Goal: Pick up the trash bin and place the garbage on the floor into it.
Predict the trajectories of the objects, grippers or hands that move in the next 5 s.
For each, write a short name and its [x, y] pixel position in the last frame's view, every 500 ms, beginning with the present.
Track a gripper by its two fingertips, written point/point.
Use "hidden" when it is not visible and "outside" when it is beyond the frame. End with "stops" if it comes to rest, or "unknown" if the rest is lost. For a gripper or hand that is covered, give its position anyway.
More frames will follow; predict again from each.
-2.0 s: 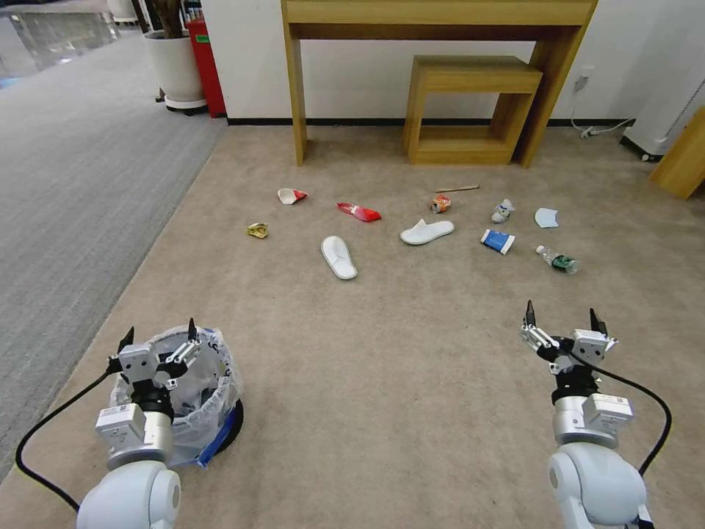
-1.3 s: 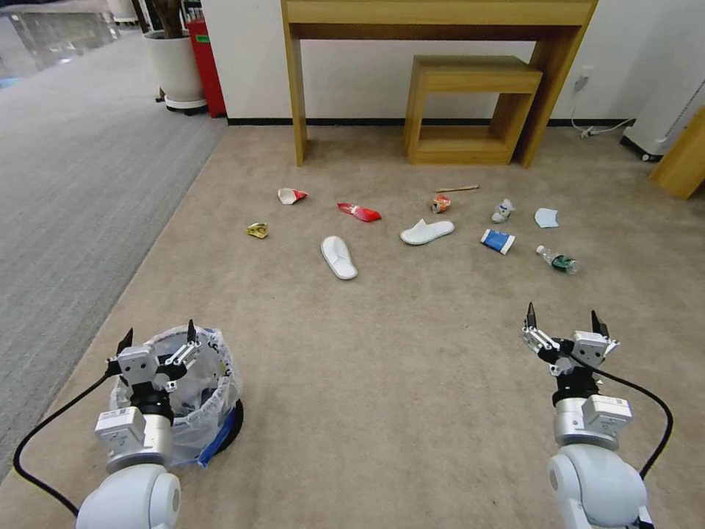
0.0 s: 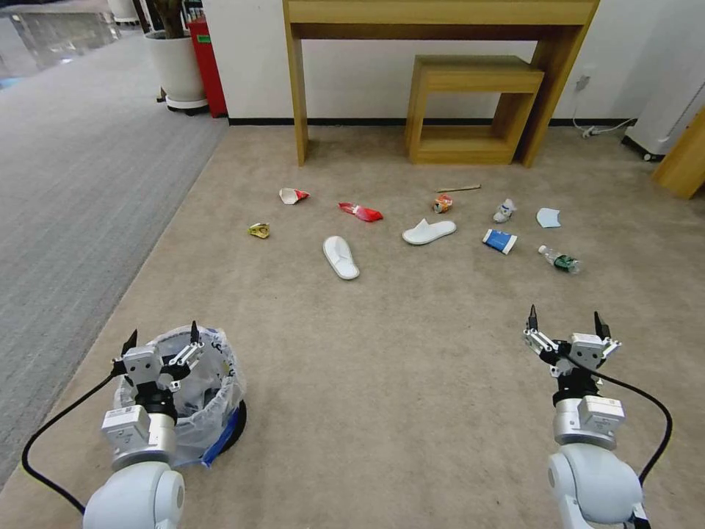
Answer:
trash bin with plastic liner: [182, 397] [217, 398] [249, 399] [261, 399] [274, 399] [286, 399] [286, 403] [285, 407] stops
white slipper: [340, 257] [358, 257] [377, 257] [383, 257] [390, 257] [397, 257] stops
robot's left gripper: [139, 336]/[198, 326] [139, 337]/[198, 326] [140, 338]/[199, 328] [141, 339]/[199, 328] [149, 343]/[205, 332] [150, 344]/[206, 333] [149, 344]/[205, 334] [149, 344]/[205, 333] [162, 346]/[215, 336] [202, 353]/[252, 346] [221, 370]/[268, 366]

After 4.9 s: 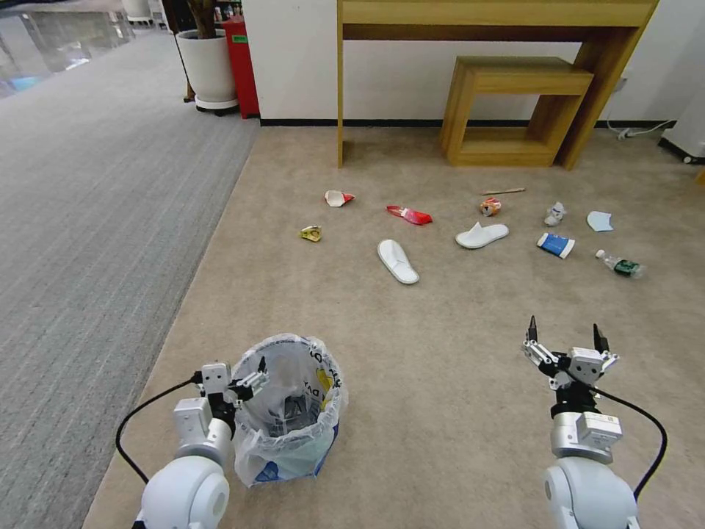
robot's left gripper: [218, 367]/[266, 362] [220, 385]/[267, 380] [215, 400]/[261, 392] [217, 402]/[263, 393] [211, 407]/[258, 398] [193, 395]/[241, 385] [192, 397]/[240, 387] [199, 405]/[246, 396] stops

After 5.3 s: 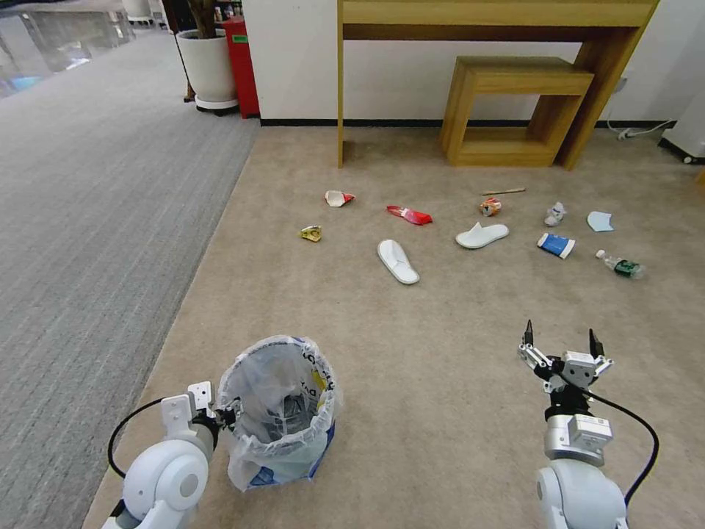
trash bin with plastic liner: [279, 412] [274, 413] [270, 413] [267, 409] [259, 390] [247, 383] stops
white slipper: [398, 261] [398, 261] [398, 261] [398, 261] [398, 261] [398, 261] [398, 265] [398, 269] [399, 273] [400, 284] [402, 295]
robot's left gripper: [213, 407]/[239, 402] [225, 406]/[227, 406] [228, 405]/[228, 404] [219, 392]/[219, 392] [209, 375]/[209, 375] [197, 372]/[198, 372] stops

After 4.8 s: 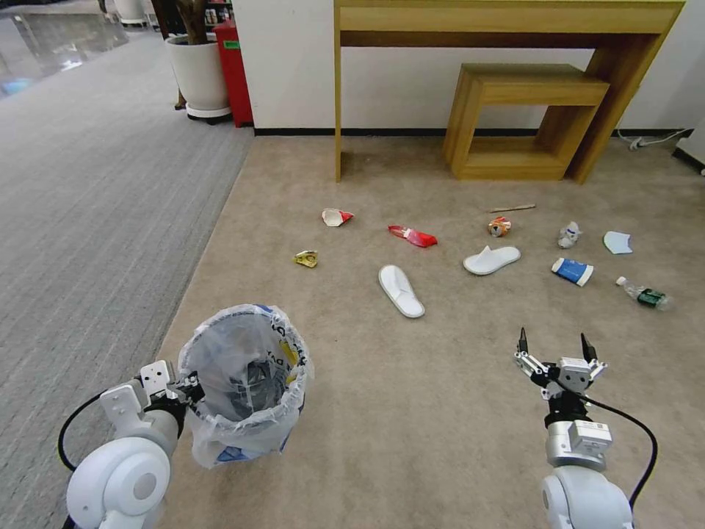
trash bin with plastic liner: [245, 385] [245, 385] [243, 385] [241, 385] [240, 385] [240, 385] [240, 385] [240, 385] [237, 387] [220, 393] [204, 399]
white slipper: [401, 291] [404, 302] [407, 316] [409, 330] [411, 344] [413, 360] [417, 379] [420, 398] [423, 415] [424, 421] [425, 426]
robot's left gripper: [196, 375]/[196, 375] [196, 375]/[196, 375] [193, 376]/[193, 376] [191, 376]/[191, 376] [191, 376]/[191, 376] [191, 376]/[191, 375] [191, 375]/[191, 375] [191, 376]/[191, 376] [191, 377]/[191, 377] [158, 383]/[158, 383] [148, 393]/[148, 393]

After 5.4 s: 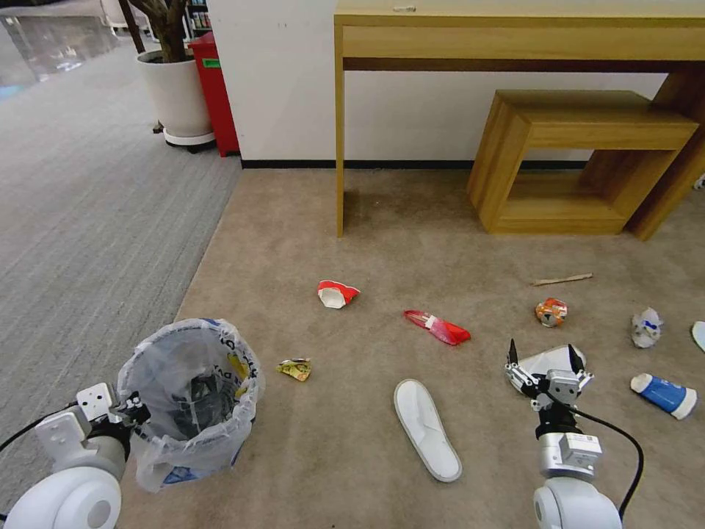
trash bin with plastic liner: [191, 403] [188, 398] [186, 393] [186, 392] [189, 393] [194, 395] [198, 396] [203, 400] stops
robot's left gripper: [136, 396]/[136, 396] [130, 392]/[130, 392] [131, 387]/[131, 386] [134, 384]/[134, 384] [136, 385]/[137, 385] [142, 387]/[142, 387] [146, 389]/[147, 388] [151, 393]/[152, 393] stops
robot's right gripper: [569, 347]/[513, 342] [566, 348]/[510, 343] [564, 350]/[508, 344] [555, 351]/[500, 347] [525, 366]/[474, 370] [491, 402]/[445, 414] [475, 435]/[431, 447] [455, 445]/[413, 459] [448, 442]/[407, 457] [444, 432]/[406, 445] [439, 432]/[401, 443]

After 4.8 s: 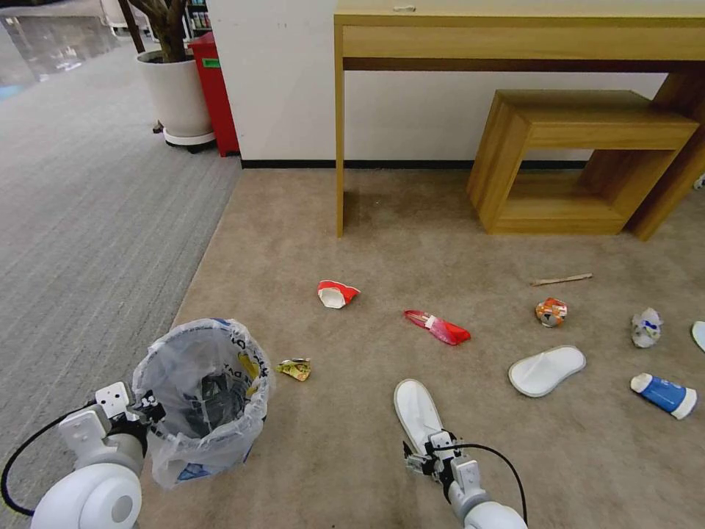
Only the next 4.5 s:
white slipper: [426, 430] [426, 430] [426, 430] [426, 430] [427, 429] [430, 427] [434, 426] [437, 425] [441, 423] [443, 422]
robot's right gripper: [442, 431]/[404, 443] [434, 427]/[397, 437] [427, 414]/[392, 424] [430, 412]/[395, 421] [432, 413]/[397, 422] [427, 412]/[405, 418] [427, 412]/[409, 417] [421, 415]/[417, 416] [421, 412]/[421, 412] [427, 406]/[427, 406]

